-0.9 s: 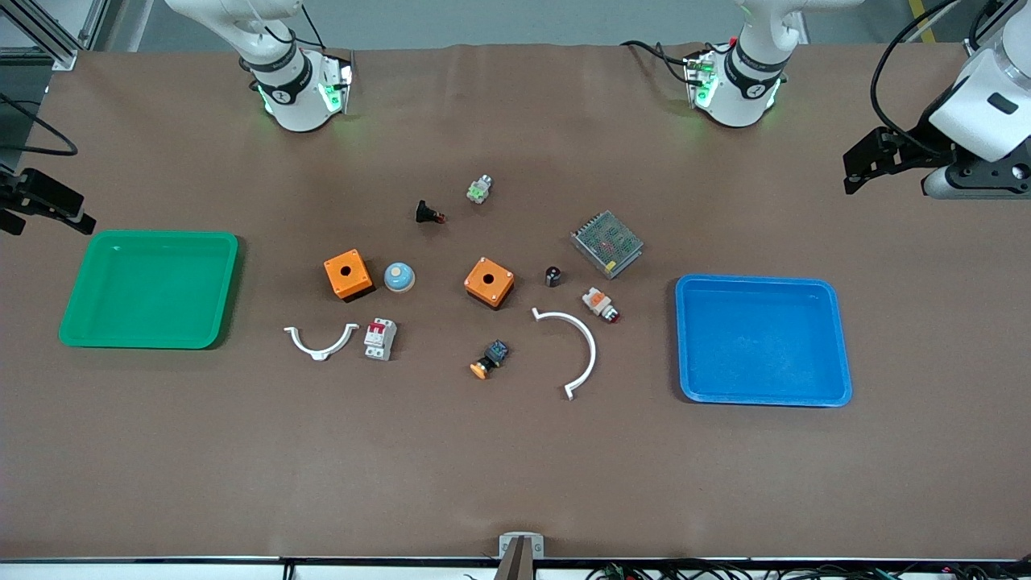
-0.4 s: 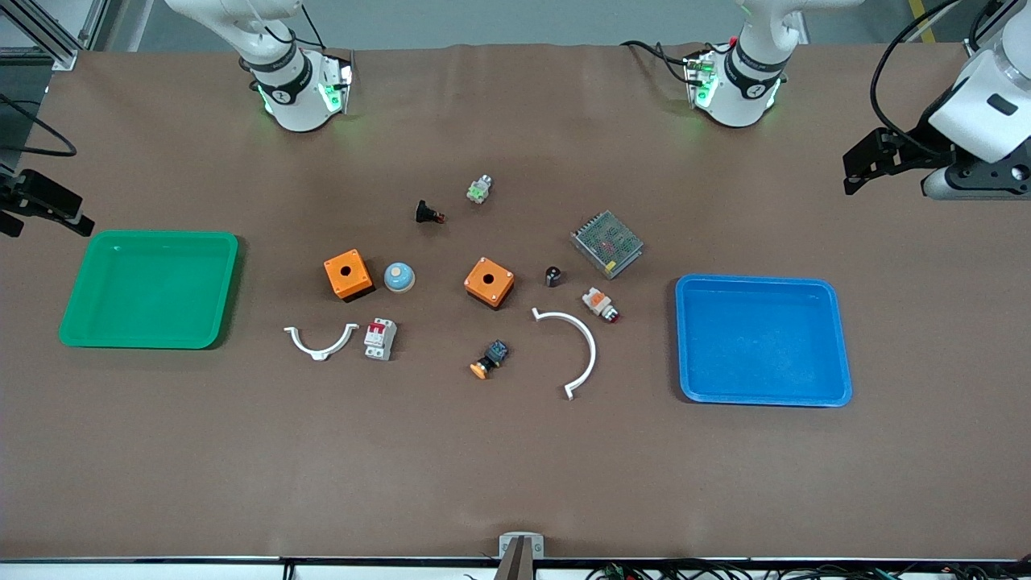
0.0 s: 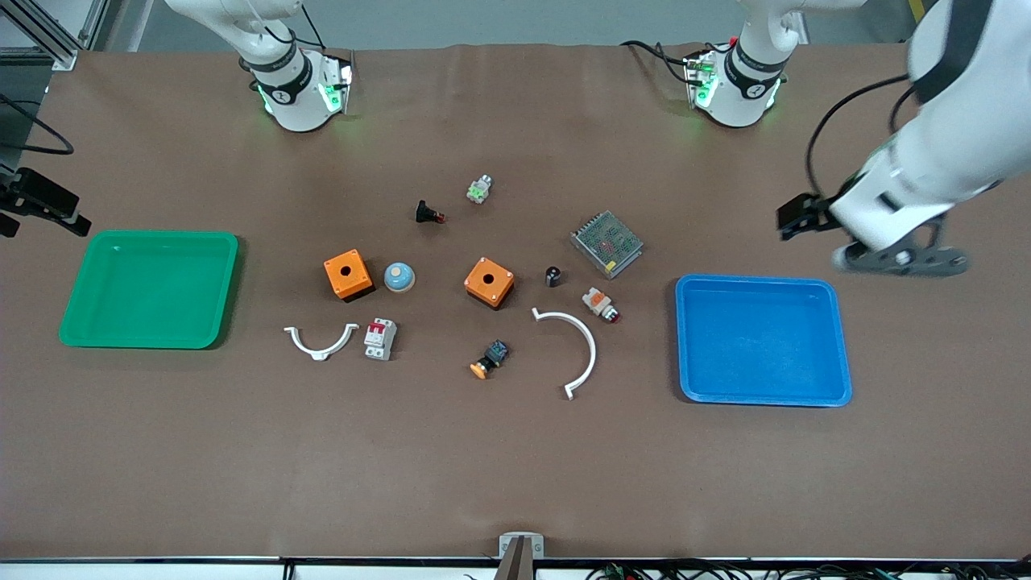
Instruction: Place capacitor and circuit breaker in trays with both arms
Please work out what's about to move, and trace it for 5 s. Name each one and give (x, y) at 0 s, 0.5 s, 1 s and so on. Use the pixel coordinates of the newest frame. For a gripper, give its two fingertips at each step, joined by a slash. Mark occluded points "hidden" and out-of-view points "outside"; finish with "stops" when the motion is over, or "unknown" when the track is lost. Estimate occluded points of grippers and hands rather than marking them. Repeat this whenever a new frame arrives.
small black cylindrical capacitor: (553, 275) (553, 275) hidden hidden hidden hidden hidden hidden hidden (776, 335) (775, 337)
white circuit breaker with red switch: (380, 338) (380, 338) (380, 338) (380, 338) (380, 338) (380, 338) (380, 338) (381, 339) (381, 341) (340, 338) (256, 330)
robot's left gripper: (786, 234)/(851, 238) (638, 266)/(693, 263) (574, 280)/(620, 272) (544, 285)/(583, 276) (540, 283)/(570, 276) (544, 279)/(561, 275) (548, 292)/(563, 288) (669, 317)/(687, 313) (770, 330)/(787, 327) (773, 340)/(788, 338) (765, 349)/(795, 345)
robot's right gripper: (20, 231)/(86, 230) (106, 245)/(168, 238) (233, 252)/(289, 243) (325, 278)/(374, 277) (340, 289)/(387, 289) (333, 300)/(382, 299) (339, 348)/(384, 351) (351, 338)/(394, 340) (370, 330)/(401, 330) (367, 334)/(385, 335) (308, 316)/(328, 318)

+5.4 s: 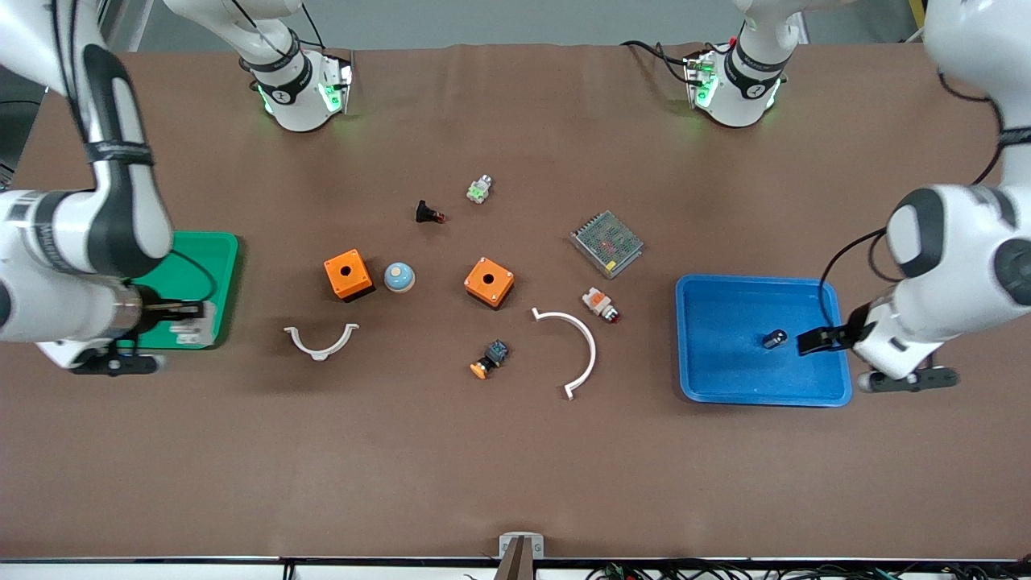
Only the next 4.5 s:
white circuit breaker with red switch: (193, 324) (119, 325) (130, 309) (135, 302) stops
robot's left gripper: (805, 350)/(854, 346) (879, 295)/(943, 292) (869, 229)/(939, 228) (859, 206)/(930, 205) stops
robot's right gripper: (179, 311)/(200, 311) (95, 312)/(116, 312) (118, 299)/(136, 298) (122, 288)/(139, 288) (100, 281)/(139, 281) (72, 273)/(121, 272) (94, 231)/(151, 235) (96, 210)/(157, 211) (56, 200)/(121, 202) (48, 201)/(113, 203)

